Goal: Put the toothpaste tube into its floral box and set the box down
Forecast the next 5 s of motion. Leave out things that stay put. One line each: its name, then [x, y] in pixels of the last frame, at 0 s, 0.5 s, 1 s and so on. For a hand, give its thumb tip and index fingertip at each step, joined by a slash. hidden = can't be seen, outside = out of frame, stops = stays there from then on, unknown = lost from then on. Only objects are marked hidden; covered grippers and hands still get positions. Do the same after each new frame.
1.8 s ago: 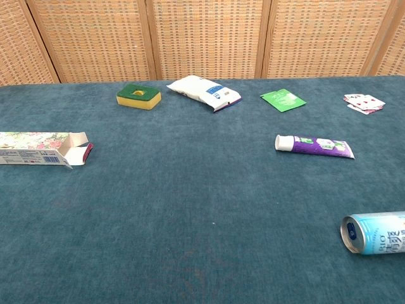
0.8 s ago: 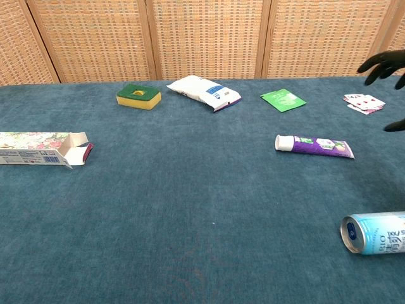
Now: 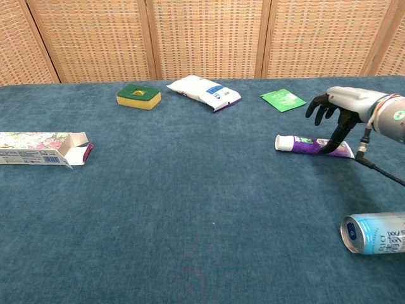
purple toothpaste tube: [314, 146] [314, 146] [314, 146] [314, 145] [315, 136] [325, 128] [336, 128] [340, 127] [342, 123] [347, 107] [360, 83]
floral toothpaste box: [33, 148] [33, 148] [33, 148] [33, 148] [33, 148] [33, 148] [33, 148] [33, 148] [34, 147] [58, 119] [132, 84]
left robot hand: outside outside outside outside outside outside [0, 155]/[11, 104] [13, 159]/[38, 109] [23, 160]/[45, 121] [52, 134]/[65, 99] [125, 101]/[138, 64]
right robot hand: [320, 152]/[307, 117] [314, 154]/[303, 124] [320, 158]/[310, 132] [325, 155]/[318, 136] [324, 143]/[319, 127] [335, 135]/[329, 118] [346, 133]/[339, 117] [350, 132]/[342, 116] [351, 128]/[344, 112] [359, 112]/[350, 95] [375, 88]/[364, 69]

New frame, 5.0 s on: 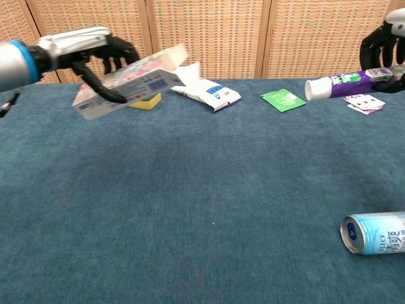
purple toothpaste tube: [360, 83] [370, 85] [373, 82] [364, 86] [357, 85] [354, 82] [352, 80] [355, 72] [350, 61] [337, 53] [317, 48]
floral toothpaste box: [132, 84] [172, 83] [202, 96] [227, 97] [243, 95] [255, 92] [267, 88] [288, 87] [305, 78] [311, 68] [291, 38]
left robot hand: [125, 101]/[138, 64] [162, 99]/[183, 64] [190, 110]/[214, 76] [214, 111]/[239, 76] [230, 110]/[255, 74] [241, 109]/[264, 72] [254, 106]/[274, 68] [275, 107]/[288, 66] [296, 98]/[297, 61] [305, 86]/[300, 55] [293, 48]/[280, 30]
right robot hand: [375, 88]/[364, 69] [384, 91]/[377, 73] [390, 87]/[383, 69] [380, 91]/[373, 73] [372, 90]/[364, 72] [370, 86]/[361, 68] [365, 84]/[355, 66] [364, 78]/[349, 60] [388, 67]/[354, 45] [394, 62]/[361, 38] outside

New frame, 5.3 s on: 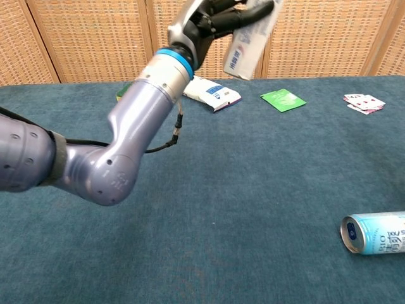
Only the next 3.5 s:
floral toothpaste box: [259, 9] [220, 12] [200, 20] [192, 55] [175, 118] [176, 144] stops
left robot hand: [273, 5]/[254, 0] [227, 8]/[212, 0] [204, 13]/[196, 0] [195, 50]/[200, 30] [181, 123]/[197, 104] [170, 146]/[200, 109] [147, 117]/[175, 71] [15, 85]/[19, 0]

